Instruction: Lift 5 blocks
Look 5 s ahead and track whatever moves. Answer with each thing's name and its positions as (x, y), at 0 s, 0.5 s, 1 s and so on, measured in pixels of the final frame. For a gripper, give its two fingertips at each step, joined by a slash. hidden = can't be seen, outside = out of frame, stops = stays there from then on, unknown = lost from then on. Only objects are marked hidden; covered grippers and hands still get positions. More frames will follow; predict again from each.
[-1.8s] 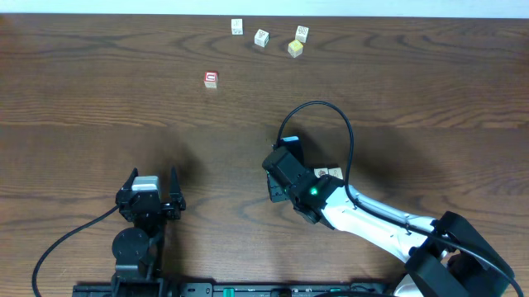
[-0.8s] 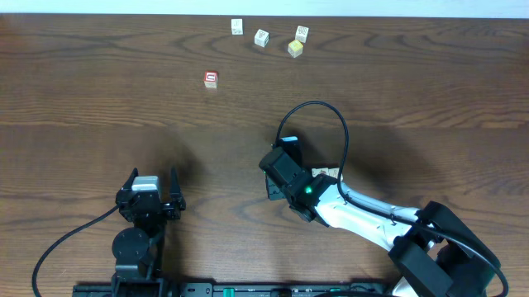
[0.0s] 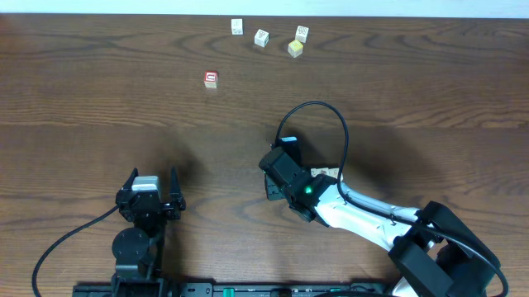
robot's right gripper: (270, 175)/(286, 173) (268, 177)/(284, 174) (263, 173)/(282, 169) (267, 163)/(271, 162) (268, 156)/(268, 156) (271, 164)/(271, 164) (269, 162)/(269, 162) (268, 159)/(268, 159) (283, 181)/(283, 181) (289, 191)/(289, 191) (286, 192)/(286, 192)

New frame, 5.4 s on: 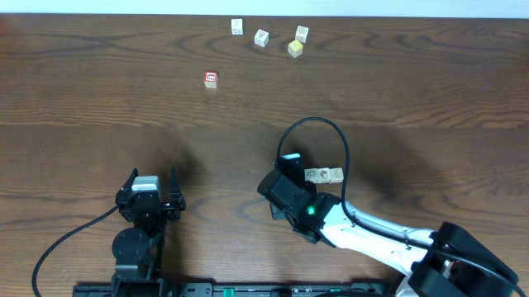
robot's right gripper: (285, 190)/(285, 190) (283, 191)/(283, 191) (282, 189)/(282, 189) (282, 187)/(282, 187) (280, 189)/(280, 189) (266, 188)/(266, 188) (264, 182)/(264, 182) (265, 180)/(265, 180) (268, 179)/(268, 179) (269, 179)/(269, 179) (272, 178)/(272, 178)

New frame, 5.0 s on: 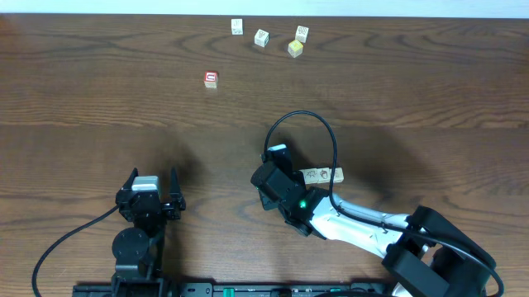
robot's left gripper: (136, 171)/(171, 170) (136, 171)/(171, 170) (136, 171)/(171, 170) (136, 171)/(171, 170) (136, 171)/(171, 170) (136, 171)/(171, 170) (145, 171)/(179, 172) (163, 129)/(196, 132) (189, 162)/(215, 158) (185, 179)/(214, 173) (200, 175)/(205, 174)
robot's right gripper: (272, 178)/(272, 178) (274, 175)/(274, 175) (275, 173)/(275, 173) (277, 171)/(277, 171) (262, 170)/(262, 170) (271, 114)/(283, 111) (386, 130)/(386, 130) (415, 160)/(415, 160) (375, 195)/(375, 195) (350, 201)/(350, 201) (344, 194)/(344, 194)

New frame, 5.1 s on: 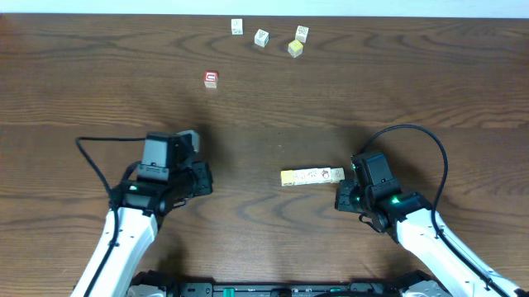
robot's left gripper: (208, 173)/(209, 173) (223, 175)/(225, 174) (224, 174)/(225, 174) (224, 172)/(226, 171) (224, 171)/(226, 171) (225, 171)/(226, 171) (224, 171)/(226, 171) (224, 171)/(225, 171) (224, 171)/(225, 171) (225, 170)/(226, 169) (232, 170)/(233, 170)
robot's right gripper: (343, 193)/(343, 193) (345, 190)/(345, 190) (344, 187)/(344, 187) (342, 187)/(342, 187) (340, 183)/(340, 183) (340, 185)/(340, 185) (351, 187)/(351, 187) (349, 177)/(349, 177) stops

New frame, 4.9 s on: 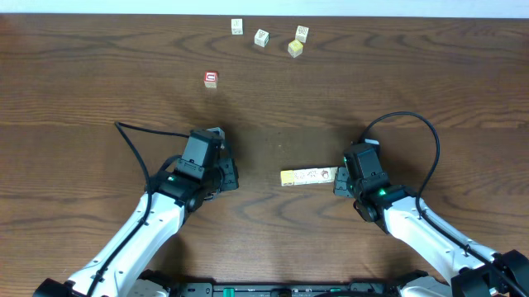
yellow-topped block: (287, 178) (283, 178) (275, 176) (270, 175) (270, 175) (268, 175) stops
white block with faint drawing: (300, 177) (297, 177) (288, 176) (283, 176) (283, 176) (280, 176) stops
white block with dark drawing: (312, 176) (309, 176) (300, 176) (295, 177) (295, 177) (293, 177) stops
white block with red drawing: (325, 175) (321, 176) (313, 176) (308, 177) (308, 177) (306, 177) (303, 176) stops
cream block with outline marking: (337, 174) (334, 175) (326, 176) (321, 178) (321, 178) (318, 177) (315, 177) stops
robot's right gripper: (348, 174)/(348, 174) (343, 175)/(343, 175) (334, 176)/(334, 176) (329, 178)/(329, 178) (331, 180)/(331, 180) (325, 179)/(325, 179) (322, 173)/(322, 173) (321, 171)/(321, 171) (321, 172)/(321, 172) stops

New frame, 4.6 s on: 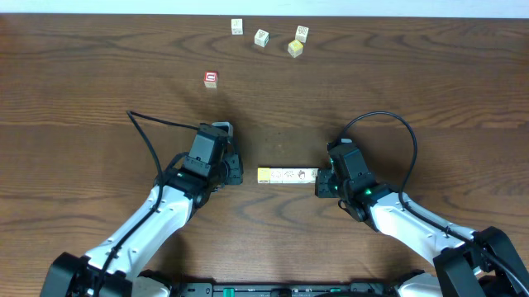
robot's left gripper: (234, 162)/(235, 162) (238, 169)/(239, 169) (256, 176)/(257, 176) (253, 176)/(254, 176) (252, 175)/(253, 175) (246, 175)/(247, 175) (250, 174)/(252, 174) (256, 176)/(257, 176) (256, 176)/(257, 176) (255, 175)/(256, 175) (250, 172)/(251, 172)

